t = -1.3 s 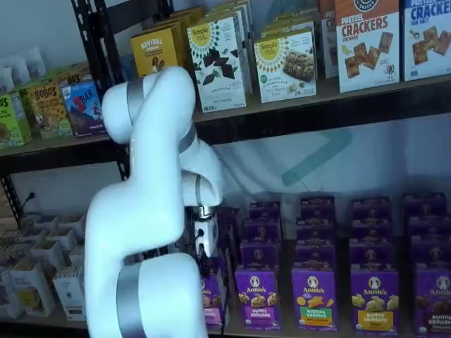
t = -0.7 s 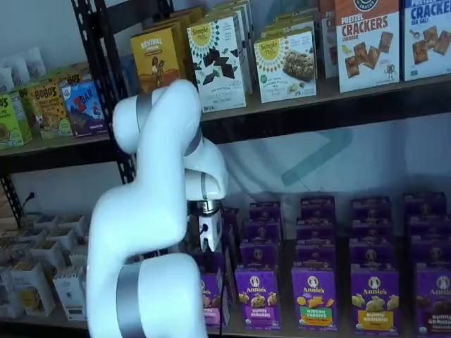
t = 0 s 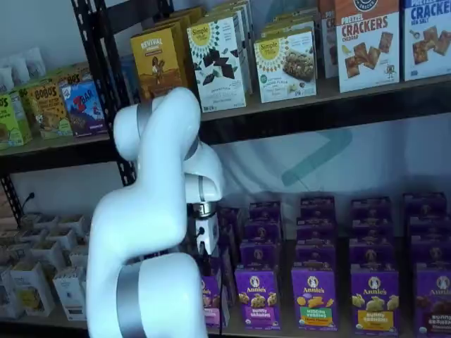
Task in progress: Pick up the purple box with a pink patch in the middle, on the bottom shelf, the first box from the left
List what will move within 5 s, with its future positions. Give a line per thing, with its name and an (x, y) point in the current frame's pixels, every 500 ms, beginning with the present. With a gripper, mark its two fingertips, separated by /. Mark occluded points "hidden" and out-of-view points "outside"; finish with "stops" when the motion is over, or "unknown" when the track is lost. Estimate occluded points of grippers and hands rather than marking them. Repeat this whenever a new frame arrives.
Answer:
gripper: (207, 273)/(215, 255) (206, 276)/(213, 259) (203, 279)/(211, 262) (201, 283)/(209, 265) (200, 287)/(208, 268) (200, 291)/(208, 271) (202, 293)/(209, 272) (203, 291)/(209, 275) (203, 292)/(209, 277) (203, 292)/(209, 277) (204, 291)/(208, 281)

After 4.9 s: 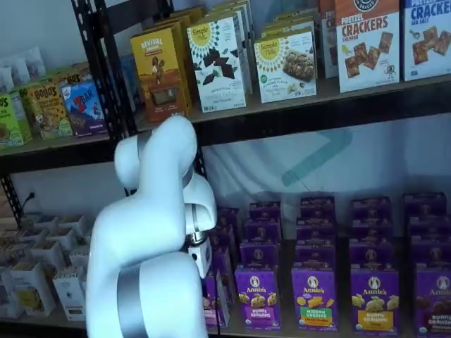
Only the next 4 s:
purple box with pink patch: (204, 299) (204, 299) (205, 300) (205, 301) (208, 301) (212, 301) (217, 302) (221, 302) (225, 301)
gripper: (204, 291)/(208, 281) (205, 292)/(208, 281) (205, 292)/(208, 283) (207, 293)/(210, 284) (209, 293)/(212, 284) (212, 293)/(215, 284) (216, 295)/(219, 285) (219, 294)/(222, 284) (222, 293)/(225, 282)

